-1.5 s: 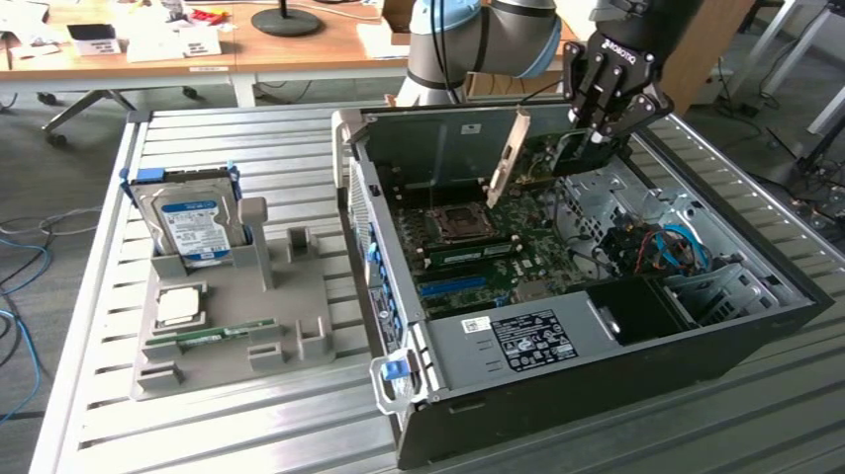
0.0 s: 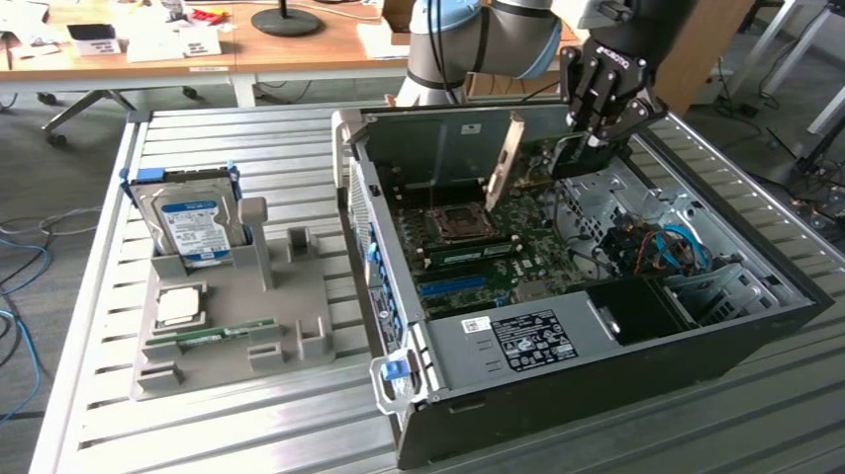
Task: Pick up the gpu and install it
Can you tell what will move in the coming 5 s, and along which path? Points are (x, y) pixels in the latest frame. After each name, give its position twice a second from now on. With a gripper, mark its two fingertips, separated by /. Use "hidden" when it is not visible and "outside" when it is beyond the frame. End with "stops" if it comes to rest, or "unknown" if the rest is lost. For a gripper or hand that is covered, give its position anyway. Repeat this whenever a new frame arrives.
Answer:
graphics card: (554, 158) (551, 160) (548, 162) (544, 168) (541, 171) (541, 171) (540, 174) (538, 177) stops
gripper: (571, 148)/(580, 157) (570, 151)/(578, 160) (568, 154)/(575, 163) (562, 160)/(570, 169) (560, 163)/(567, 172) (560, 163)/(567, 172) (559, 165)/(566, 175) (558, 168)/(565, 178) stops

